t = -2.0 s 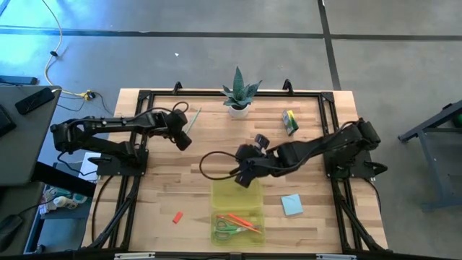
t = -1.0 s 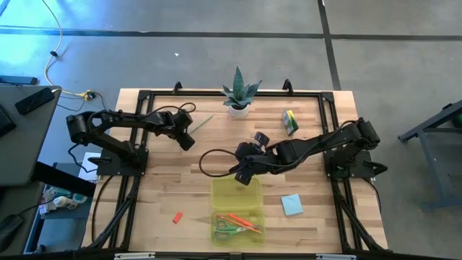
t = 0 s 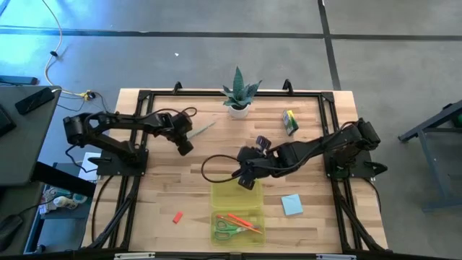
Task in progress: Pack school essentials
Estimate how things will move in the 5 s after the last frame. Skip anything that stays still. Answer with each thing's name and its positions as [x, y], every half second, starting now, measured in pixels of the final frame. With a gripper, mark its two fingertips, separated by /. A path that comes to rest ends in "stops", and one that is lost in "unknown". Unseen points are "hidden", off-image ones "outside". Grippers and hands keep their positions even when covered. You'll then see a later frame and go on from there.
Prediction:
light teal pencil: [201, 131] [204, 147] [208, 159] [213, 166] [218, 173] [219, 170] [221, 165] [223, 165] [223, 165] [224, 165] [231, 165]
robot's left gripper: [185, 139]/[185, 140] [194, 152]/[194, 153] [199, 171]/[199, 171] [201, 176]/[201, 177] [203, 172]/[202, 172] [207, 164]/[207, 165] [208, 159]/[208, 159] [209, 158]/[209, 159] [208, 157]/[208, 157] [210, 157]/[210, 162] [210, 156]/[211, 164]
robot's right gripper: [240, 163]/[243, 157] [241, 162]/[244, 156] [233, 173]/[235, 166] [221, 174]/[221, 168] [229, 171]/[230, 164] [230, 173]/[232, 168] [231, 173]/[233, 168] [231, 173]/[233, 169] [233, 171]/[233, 171] [235, 170]/[235, 170] [243, 170]/[243, 170]

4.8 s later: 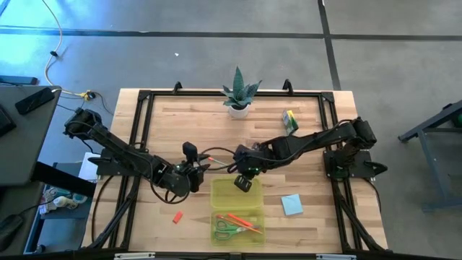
light teal pencil: [225, 165] [239, 164] [244, 174] [244, 188] [236, 207] [232, 225] [232, 223] [235, 224] [238, 226] [241, 229] [242, 229]
robot's left gripper: [210, 156]/[210, 164] [210, 156]/[211, 164] [211, 155]/[212, 164] [213, 152]/[213, 161] [213, 152]/[213, 161] [212, 153]/[213, 162] [212, 153]/[213, 162] [211, 153]/[211, 162] [200, 163]/[201, 173] [186, 185]/[188, 193] [176, 197]/[180, 205]
robot's right gripper: [239, 171]/[239, 170] [251, 170]/[251, 170] [261, 180]/[261, 180] [256, 199]/[256, 199] [244, 219]/[244, 219] [244, 231]/[244, 231] [243, 230]/[244, 229] [243, 231]/[245, 226] [245, 209]/[248, 204] [252, 184]/[255, 179] [251, 180]/[254, 174]

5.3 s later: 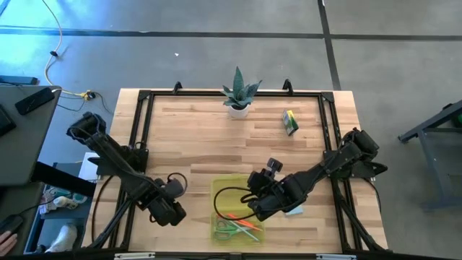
robot's left gripper: [175, 201]/[180, 208] [175, 208]/[180, 215] [179, 215]/[184, 222] [177, 212]/[181, 220] [176, 212]/[181, 219] [175, 212]/[180, 219] [176, 213]/[177, 215] [182, 211]/[183, 213] [208, 209]/[208, 212] [222, 219]/[221, 222] [220, 226]/[220, 229]

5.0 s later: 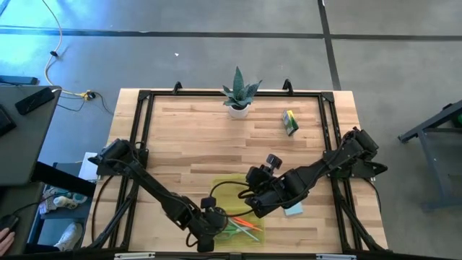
robot's left gripper: [220, 226]/[220, 229] [222, 221]/[222, 228] [223, 219]/[222, 228] [216, 206]/[215, 214] [208, 193]/[207, 202] [191, 186]/[192, 194] [187, 176]/[189, 184] [185, 159]/[187, 167] [184, 153]/[185, 160] stops
robot's right gripper: [248, 177]/[251, 171] [251, 181]/[254, 175] [262, 181]/[265, 175] [272, 179]/[276, 174] [283, 187]/[287, 182] [289, 197]/[294, 193] [292, 203]/[297, 199] [291, 197]/[296, 194] [294, 181]/[299, 178] [295, 188]/[300, 185] [288, 200]/[292, 197]

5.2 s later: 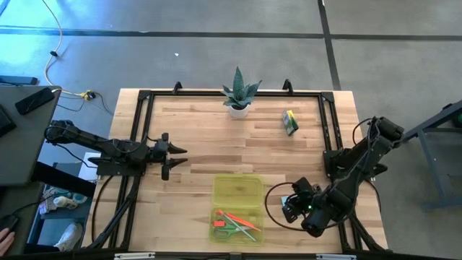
blue sticky note pad: [292, 204] [292, 204] [292, 204] [292, 204] [292, 204] [291, 205] [291, 206] [290, 207] [273, 207] [249, 219] [246, 224]
robot's right gripper: [285, 203]/[289, 200] [287, 200]/[291, 197] [290, 202]/[295, 200] [289, 205]/[300, 201] [285, 209]/[302, 202] [284, 208]/[302, 201] [287, 209]/[302, 204] [285, 211]/[297, 206] [268, 214]/[278, 204] [245, 229]/[249, 213] [248, 234]/[248, 218]

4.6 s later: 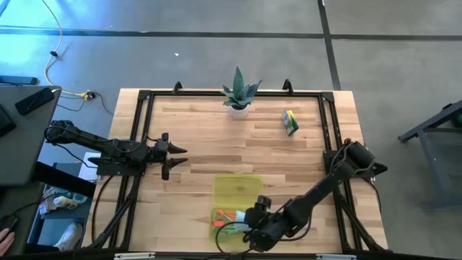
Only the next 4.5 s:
robot's right gripper: [243, 231]/[247, 215] [249, 235]/[249, 219] [250, 236]/[250, 215] [245, 214]/[252, 194] [250, 169]/[263, 153] [266, 131]/[282, 120] [285, 121]/[300, 112] [289, 119]/[302, 108] [289, 121]/[305, 113] [286, 123]/[299, 118]

